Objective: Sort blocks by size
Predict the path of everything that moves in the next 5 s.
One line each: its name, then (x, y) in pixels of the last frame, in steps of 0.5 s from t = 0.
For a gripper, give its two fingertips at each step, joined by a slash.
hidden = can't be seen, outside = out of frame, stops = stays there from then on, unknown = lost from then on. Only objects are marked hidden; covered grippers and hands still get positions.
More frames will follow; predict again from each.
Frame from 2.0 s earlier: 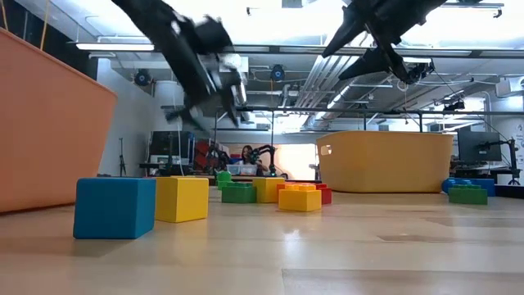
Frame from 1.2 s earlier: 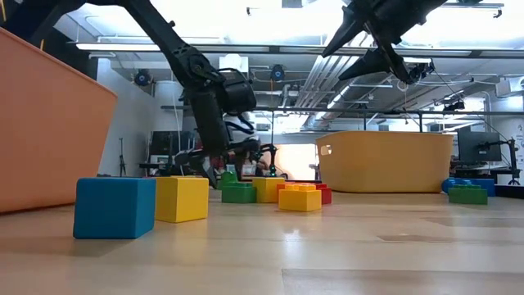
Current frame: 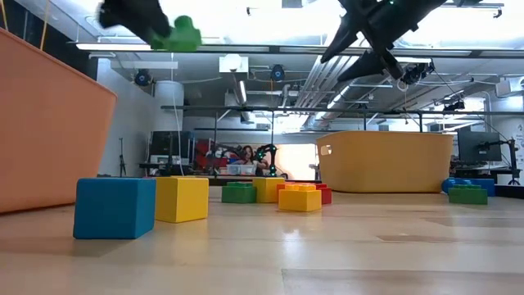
large green single-stud block: (176, 36) (174, 33) (172, 33) (171, 34) (249, 62) (308, 83) hidden hidden hidden hidden hidden
robot's left gripper: (165, 48)/(168, 42) (162, 44)/(166, 38) (161, 46)/(164, 40) (160, 45)/(163, 39) (239, 60)/(243, 55) (330, 101)/(335, 97) (334, 114)/(352, 100) (260, 51)/(272, 26) (36, 84)/(35, 59) outside outside
robot's right gripper: (321, 63)/(337, 81) (320, 67)/(335, 85) (319, 66)/(334, 84) (319, 65)/(334, 84) (314, 45)/(327, 66) outside/(340, 17) outside/(340, 19) (333, 3)/(342, 27) (337, 21)/(347, 44) stops

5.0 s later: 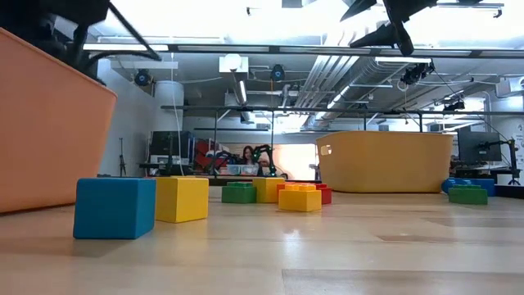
large red studded block: hidden hidden hidden hidden (268, 25) (344, 91) (350, 113) hidden hidden hidden hidden
robot's left gripper: outside outside outside (18, 50)/(18, 49) (267, 26)/(267, 26) (357, 91)/(357, 90) (326, 103)/(338, 92) (278, 26)/outside outside outside outside
robot's right gripper: (338, 23)/(349, 46) (338, 24)/(349, 46) (338, 24)/(349, 46) (338, 24)/(349, 46) (337, 22)/(349, 45) outside/(342, 23) outside/(340, 17) outside/(340, 17) (334, 5)/(342, 29) (334, 6)/(343, 31) (335, 12)/(345, 36)

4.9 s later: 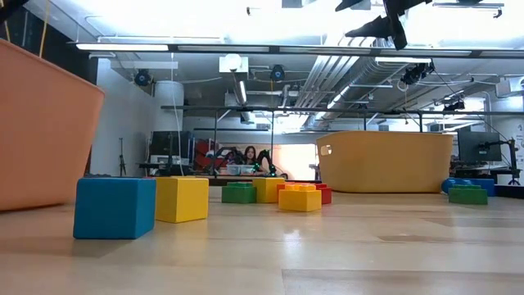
red cube: hidden hidden (61, 2) (278, 57) (353, 95) hidden hidden hidden hidden hidden hidden
small green brick: (468, 195) (468, 195) (468, 195) (468, 195) (468, 195) (468, 195) (468, 195) (468, 195) (468, 195) (469, 194) (372, 156)
robot's left gripper: outside outside (87, 4)/outside (286, 56)/(291, 47) (352, 92)/(359, 85) (339, 97)/(357, 88) (300, 52)/(310, 22) (225, 32)/outside (219, 20)/outside (219, 23)/outside outside
robot's right gripper: (335, 11)/(344, 35) (335, 15)/(345, 38) (335, 13)/(345, 37) outside outside outside outside/(353, 22) (474, 132)/(464, 138) (470, 181)/(452, 178) (480, 214)/(457, 204) (374, 138)/(371, 141)

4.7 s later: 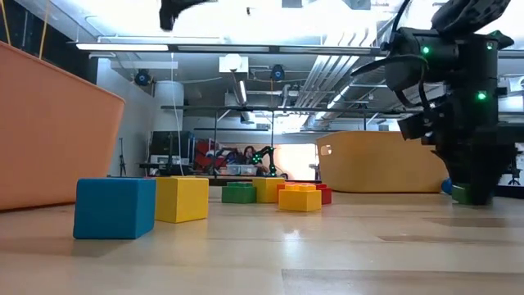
small green brick: (469, 194) (308, 130) (146, 67) hidden hidden hidden hidden hidden hidden hidden hidden
salmon plastic bin: (55, 129) (55, 129) (55, 129) (55, 129) (55, 129) (55, 129) (55, 129) (58, 129) (75, 125) (86, 121) (86, 121)
robot's left gripper: outside outside outside outside outside outside (4, 34)/(2, 32) (55, 147)/(55, 147) (147, 140)/(147, 140) (179, 134)/(179, 134) (184, 73)/(184, 73)
robot's right gripper: (475, 209)/(462, 203) (276, 63)/(279, 72) (113, 38)/(125, 53) (58, 38)/(91, 71) (220, 91)/(222, 102) (375, 111)/(378, 118) (377, 114)/(378, 116) (374, 118)/(374, 118) (365, 106)/(365, 106) (347, 92)/(349, 106) (315, 153)/(321, 161)

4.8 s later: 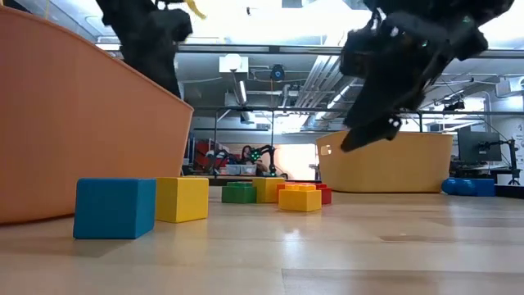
small red brick: (319, 194) (323, 193) (326, 191) (329, 188) (254, 111) (180, 38) hidden hidden hidden hidden hidden
small orange brick: hidden hidden hidden hidden hidden hidden hidden hidden hidden (293, 180) (255, 67)
robot's left gripper: (179, 102)/(179, 102) (184, 39)/(184, 39) (181, 27)/(181, 27) (184, 24)/(184, 24) outside outside outside stops
robot's right gripper: (343, 128)/(341, 150) (312, 182)/(318, 184) (315, 193)/(324, 191) (329, 207)/(324, 199) (241, 81)/(242, 84) (134, 41)/(147, 55) (243, 90)/(244, 100) (312, 163)/(316, 168) (284, 200)/(291, 194) (292, 187)/(295, 185) (244, 68)/(250, 76)

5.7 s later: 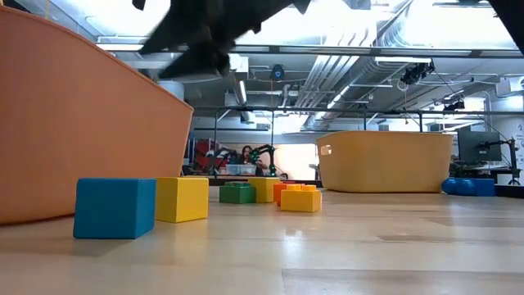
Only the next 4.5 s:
small red brick: (287, 188) (287, 188) (287, 188) (278, 164) (266, 134) (255, 104) (195, 57) hidden hidden hidden
robot's left gripper: outside outside outside outside outside outside outside outside (183, 76)/(188, 74) (145, 153)/(166, 152)
robot's right gripper: (142, 52)/(160, 75) (310, 128)/(303, 134) (305, 179)/(283, 165) (298, 193)/(274, 184) (300, 205)/(286, 200) (278, 141)/(272, 141) (172, 35)/(177, 48) (165, 35)/(177, 61) (257, 15)/(264, 34) (292, 20)/(300, 41)

